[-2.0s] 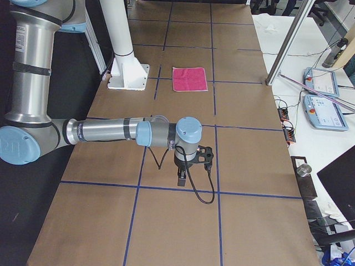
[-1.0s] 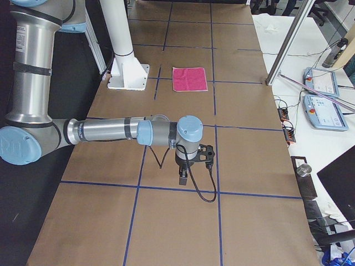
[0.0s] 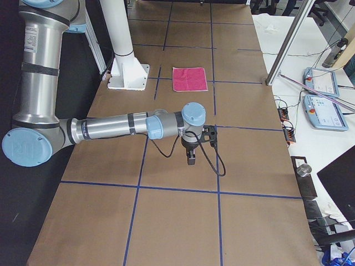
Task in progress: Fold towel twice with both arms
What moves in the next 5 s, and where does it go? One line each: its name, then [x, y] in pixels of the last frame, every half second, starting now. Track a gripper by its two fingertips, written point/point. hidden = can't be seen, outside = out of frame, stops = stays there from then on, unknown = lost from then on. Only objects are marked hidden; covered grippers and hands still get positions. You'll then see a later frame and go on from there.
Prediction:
robot's left gripper: [202, 2]/[201, 7] [203, 17]/[201, 22] [194, 35]/[194, 40] [186, 41]/[188, 46] [180, 49]/[183, 54] [178, 51]/[181, 57] [178, 51]/[181, 57] [178, 51]/[181, 57] [178, 51]/[181, 56] [177, 51]/[180, 56] [170, 56]/[175, 62]
robot's right gripper: [187, 144]/[190, 161] [188, 124]/[190, 140] [187, 107]/[188, 121] [185, 93]/[184, 105] [178, 83]/[175, 93] [176, 82]/[171, 90] [176, 86]/[171, 93] [175, 89]/[171, 94] [174, 91]/[172, 92] [173, 89]/[173, 89] [173, 88]/[173, 88]

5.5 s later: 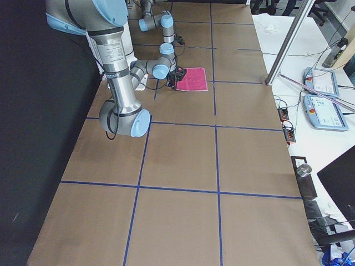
robot's left gripper: [168, 61]/[173, 66] [170, 63]/[174, 68] [171, 65]/[175, 69] [172, 68]/[174, 70] [174, 68]/[174, 68] [175, 64]/[175, 64] [174, 63]/[174, 63] [179, 61]/[179, 61] [187, 60]/[187, 60] [192, 63]/[192, 63] [196, 65]/[196, 65]
robot's right gripper: [173, 88]/[173, 88] [173, 89]/[173, 89] [173, 89]/[173, 89] [173, 89]/[173, 89] [173, 89]/[173, 89] [172, 86]/[172, 86] [168, 83]/[168, 83] [174, 82]/[174, 82] [186, 83]/[186, 83] [196, 85]/[196, 85] [199, 86]/[199, 86]

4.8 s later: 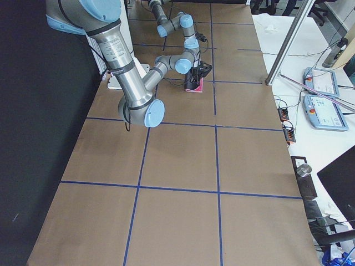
robot's left gripper: [195, 64]/[195, 65] [198, 65]/[198, 65] [201, 66]/[201, 66] [203, 64]/[207, 66] [198, 64]/[204, 66] [191, 65]/[197, 68] [187, 67]/[193, 70] [190, 69]/[190, 69] [190, 66]/[190, 66] [193, 71]/[194, 72] [193, 81]/[193, 81]
robot's right gripper: [198, 85]/[198, 85] [199, 86]/[199, 86] [199, 87]/[199, 87] [201, 82]/[197, 87] [200, 74]/[193, 83] [199, 73]/[192, 82] [199, 72]/[191, 81] [199, 71]/[191, 81] [199, 71]/[191, 81] [204, 73]/[196, 83] [208, 82]/[200, 94]

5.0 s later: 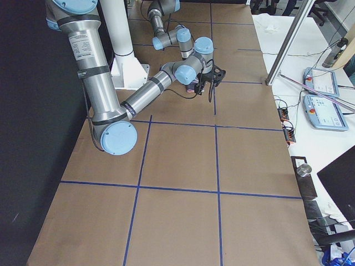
robot's left gripper: [193, 81]/[193, 81] [192, 86]/[192, 87] [190, 84]/[193, 87] [190, 71]/[195, 74] [198, 53]/[200, 57] [204, 32]/[203, 36] [206, 9]/[202, 14] outside outside stops
robot's right gripper: [208, 82]/[200, 94] [208, 84]/[200, 96] [207, 85]/[198, 96] [206, 86]/[197, 98] [206, 95]/[199, 107] [200, 111]/[198, 125] [193, 131]/[195, 148] [188, 150]/[190, 168] [187, 155]/[189, 173] stops

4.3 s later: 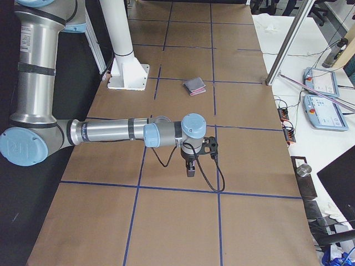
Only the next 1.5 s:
robot's right gripper: [187, 155]/[189, 173] [187, 155]/[188, 174] [184, 160]/[185, 178] [184, 162]/[184, 181]

